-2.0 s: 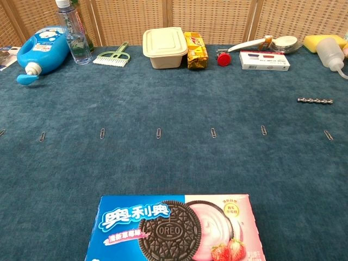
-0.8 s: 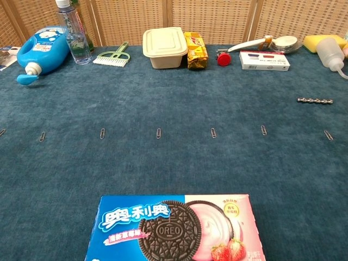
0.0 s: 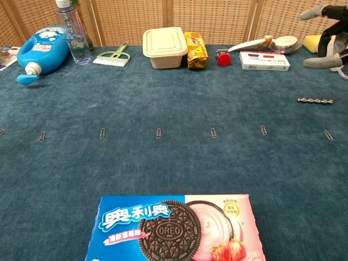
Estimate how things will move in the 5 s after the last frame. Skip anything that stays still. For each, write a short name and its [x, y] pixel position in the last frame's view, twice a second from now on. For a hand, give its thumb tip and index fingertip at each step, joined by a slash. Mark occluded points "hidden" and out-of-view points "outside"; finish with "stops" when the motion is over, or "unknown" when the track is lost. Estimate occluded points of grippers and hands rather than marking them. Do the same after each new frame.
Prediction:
robot hand: [304, 63]/[301, 17] [302, 64]/[299, 24] [297, 72]/[297, 32] [296, 72]/[296, 32] [297, 76]/[296, 37] [298, 61]/[297, 27] [295, 65]/[301, 61] [294, 71]/[302, 67] [298, 79]/[298, 66] [303, 86]/[302, 75] [303, 90]/[303, 83]

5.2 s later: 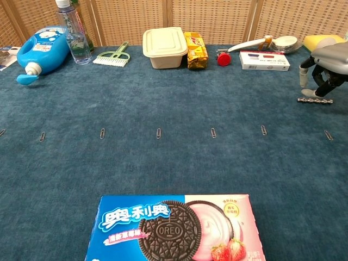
beaded metal magnetic rod: [315, 101] [315, 101] [315, 101] [315, 101] [314, 100] [316, 100] [318, 99] [316, 94] [316, 96] [316, 106] [317, 112]
robot hand: [302, 91]/[303, 86] [302, 97]/[303, 92] [306, 99]/[307, 94] [309, 103]/[310, 98] [311, 101]/[311, 97] [314, 102]/[313, 98] [315, 101]/[314, 97] [313, 94]/[312, 91] [314, 95]/[312, 92] [315, 106]/[313, 102] [316, 113]/[313, 109]

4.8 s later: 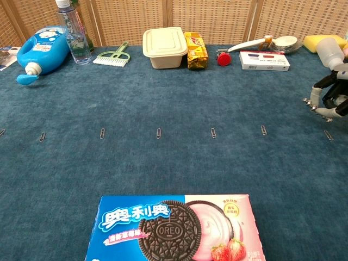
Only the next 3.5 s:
beaded metal magnetic rod: [318, 110] [317, 116] [320, 120] [313, 100] [302, 79] [300, 78] [289, 95] [289, 95]
metal paper clip: [328, 135] [329, 135] [332, 135] [323, 116] [310, 96] [308, 91] [305, 99] [305, 99]
robot hand: [316, 110]/[314, 107] [316, 116]/[314, 112] [318, 120]/[316, 117] [312, 100]/[309, 96] [302, 79]/[301, 74] [303, 69]/[299, 68] [310, 67]/[302, 40] outside

